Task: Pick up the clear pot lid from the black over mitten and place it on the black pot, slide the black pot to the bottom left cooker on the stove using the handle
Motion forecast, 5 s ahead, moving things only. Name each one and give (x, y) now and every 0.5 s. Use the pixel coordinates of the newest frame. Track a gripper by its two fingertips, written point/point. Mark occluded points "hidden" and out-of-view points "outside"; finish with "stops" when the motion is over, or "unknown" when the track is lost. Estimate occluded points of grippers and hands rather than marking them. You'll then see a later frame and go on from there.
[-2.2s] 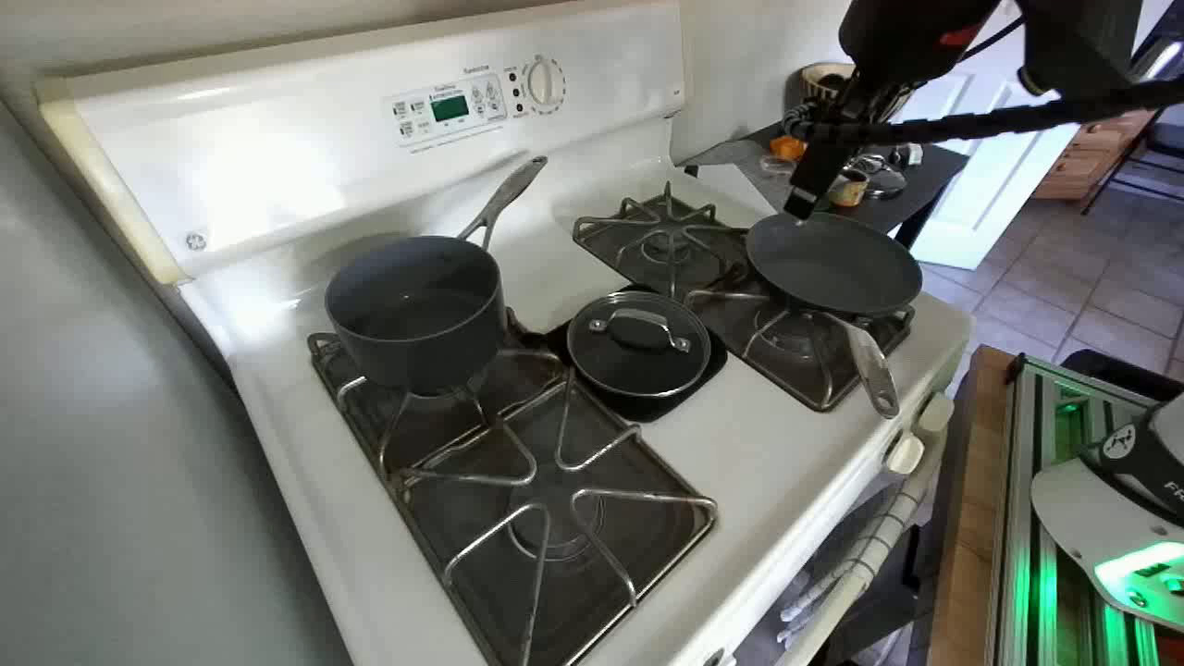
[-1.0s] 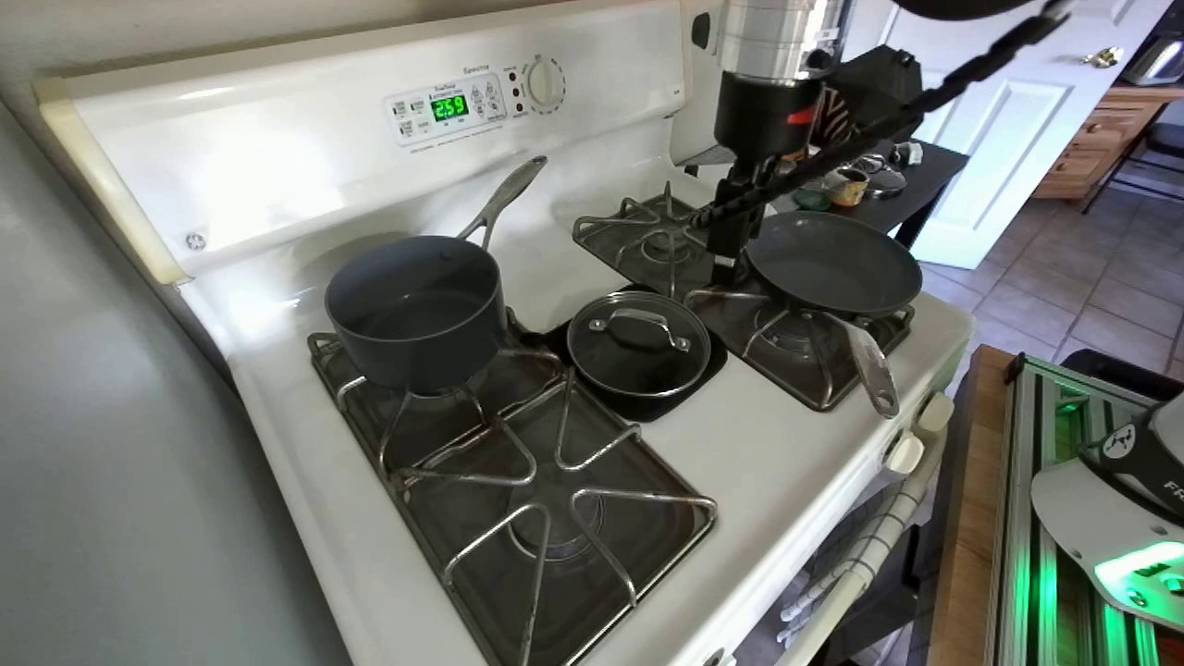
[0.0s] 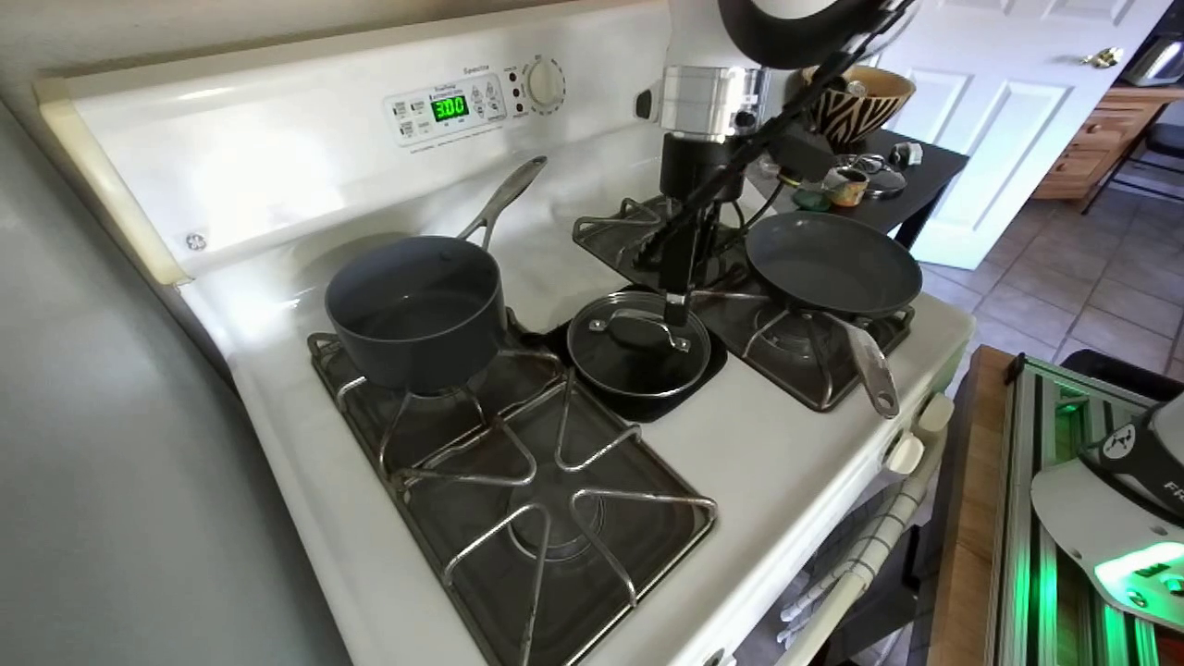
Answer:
clear glass pot lid: (638, 344) (638, 344) (638, 344) (638, 345) (637, 345) (636, 346) (636, 348) (632, 331) (609, 295) (581, 254) (526, 225)
gripper: (693, 290)/(678, 323) (660, 309)/(646, 337) (642, 320)/(626, 348) (635, 329)/(621, 354) (631, 342)/(626, 353) (626, 344)/(626, 344) (627, 344)/(627, 344) (627, 327)/(627, 327) (627, 312)/(627, 312) (600, 250)/(600, 250) (518, 206)/(518, 206)

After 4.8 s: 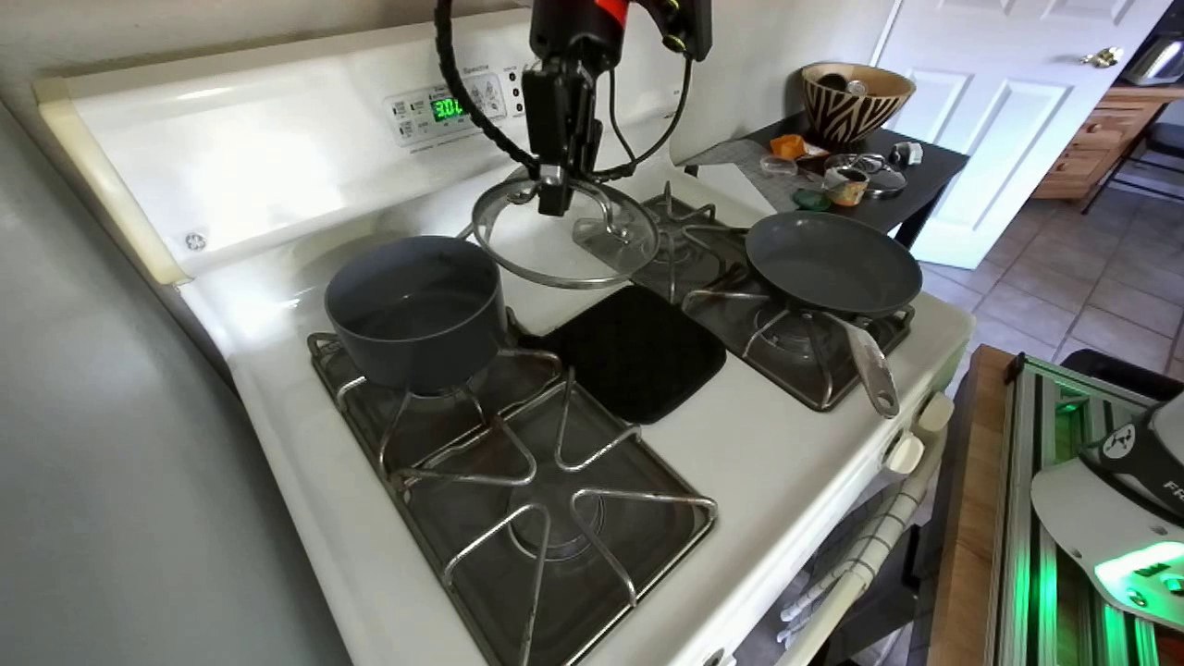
clear glass pot lid: (564, 229) (479, 223) (435, 235) (438, 241) (438, 252) (426, 259) (413, 270) (413, 270) (411, 278) stops
gripper: (557, 219)/(557, 219) (454, 209)/(454, 209) (421, 219)/(421, 219) (425, 225)/(425, 225) (424, 237)/(424, 237) (413, 241)/(413, 241) (397, 257)/(397, 257) (395, 257)/(395, 257) (396, 269)/(396, 269) stops

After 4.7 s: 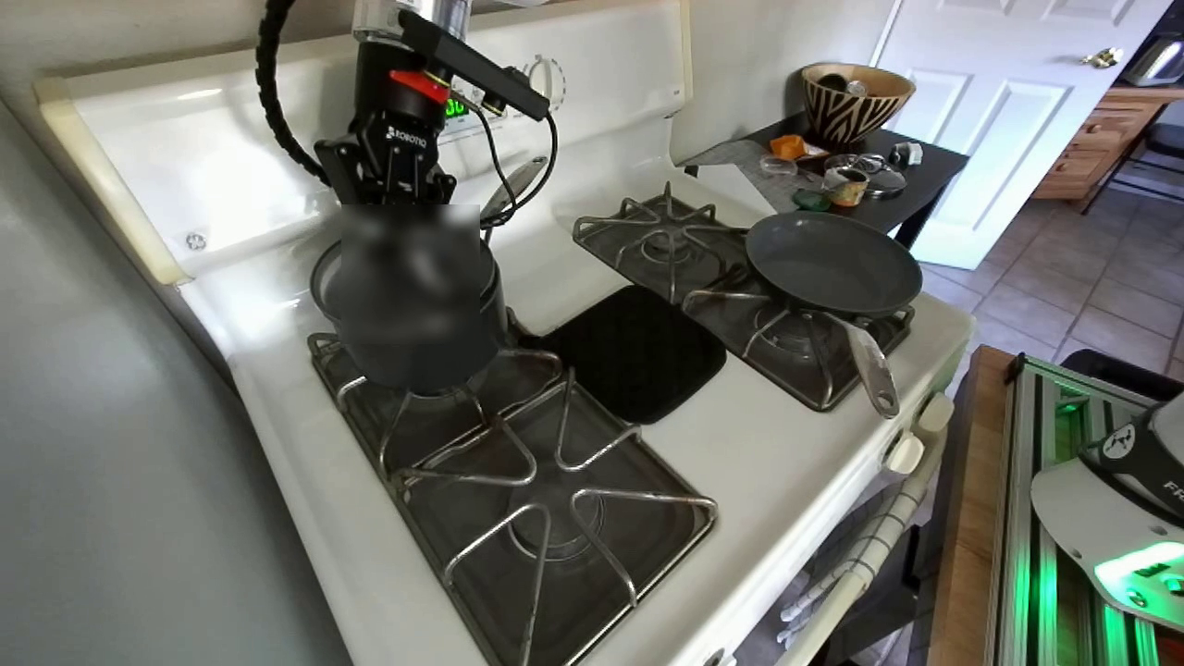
gripper: (385, 266)/(385, 266) (393, 271)/(393, 271) (403, 255)/(362, 253) (406, 194)/(319, 179) (443, 127)/(376, 127) (471, 121)/(440, 146) (504, 132)/(464, 163) (531, 166)/(475, 194) (543, 177)/(478, 201) (548, 196)/(478, 216) (539, 209)/(467, 226)

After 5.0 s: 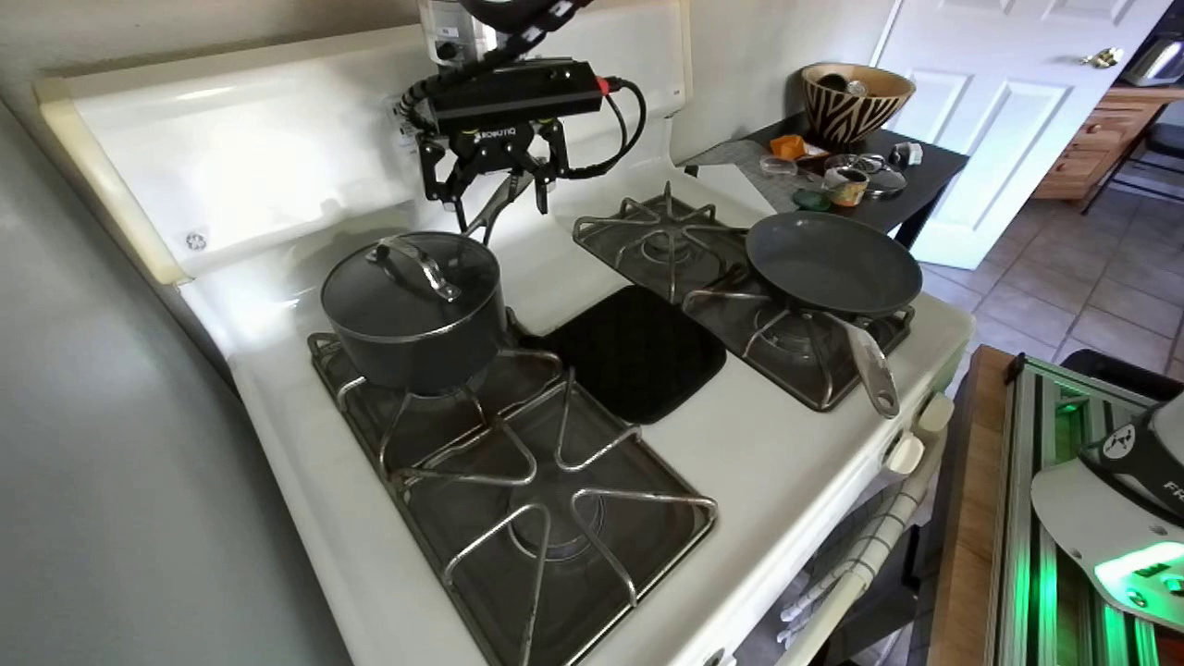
clear glass pot lid: (411, 285) (411, 285) (411, 285) (411, 285) (411, 285) (415, 286) (422, 292) (431, 298) (438, 303) (447, 308) (462, 318)
black pot with metal handle: (422, 307) (422, 307) (422, 307) (422, 307) (422, 307) (423, 309) (430, 313) (437, 318) (444, 323) (452, 329) (465, 338)
gripper: (539, 209)/(467, 226) (529, 209)/(455, 223) (520, 217)/(459, 227) (512, 220)/(460, 228) (506, 219)/(458, 227) (499, 218)/(461, 224) (493, 218)/(462, 223) (492, 221)/(467, 225) (490, 225)/(466, 228) (490, 227)/(466, 232) (494, 234)/(470, 239)

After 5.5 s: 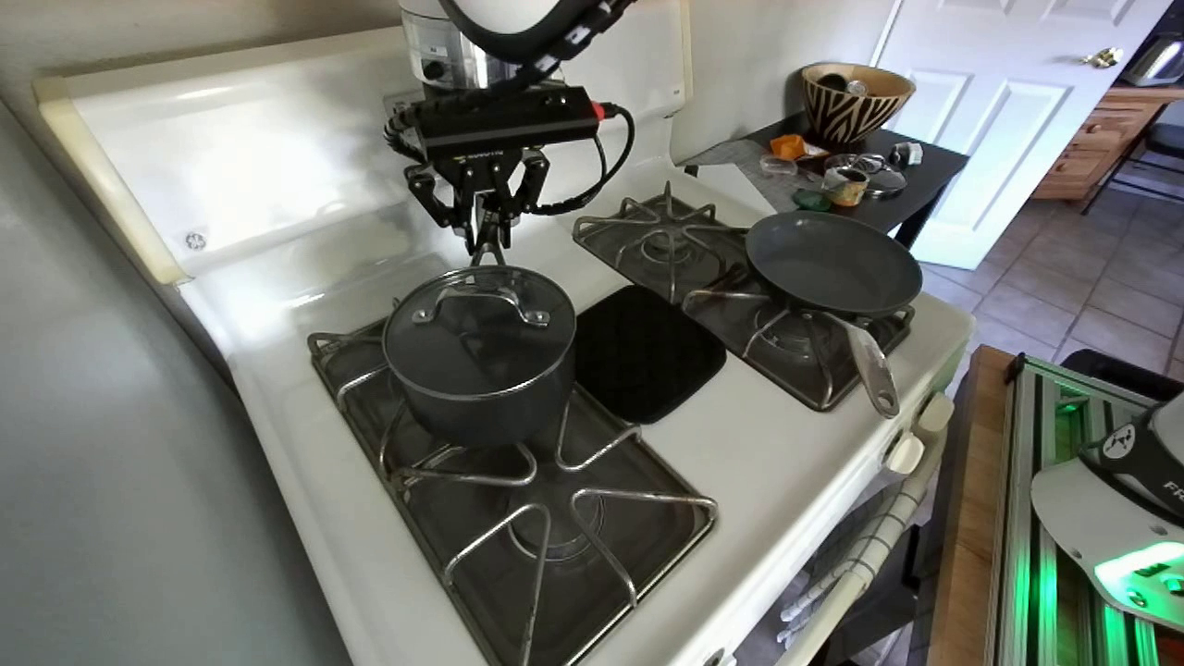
clear glass pot lid: (479, 331) (500, 346) (500, 347) (505, 358) (528, 377) (545, 393) (559, 407) (567, 413) (574, 418) stops
black pot with metal handle: (481, 350) (500, 366) (500, 367) (505, 377) (526, 395) (543, 410) (557, 422) (564, 427) (570, 431) stops
gripper: (501, 244)/(477, 250) (510, 257)/(485, 263) (510, 256)/(485, 263) (500, 269)/(475, 276) (513, 284)/(488, 293) (524, 297)/(499, 305) (533, 307)/(508, 316) (542, 312)/(516, 322) (543, 315)/(517, 325) (555, 316)/(508, 335) (563, 277)/(478, 306)

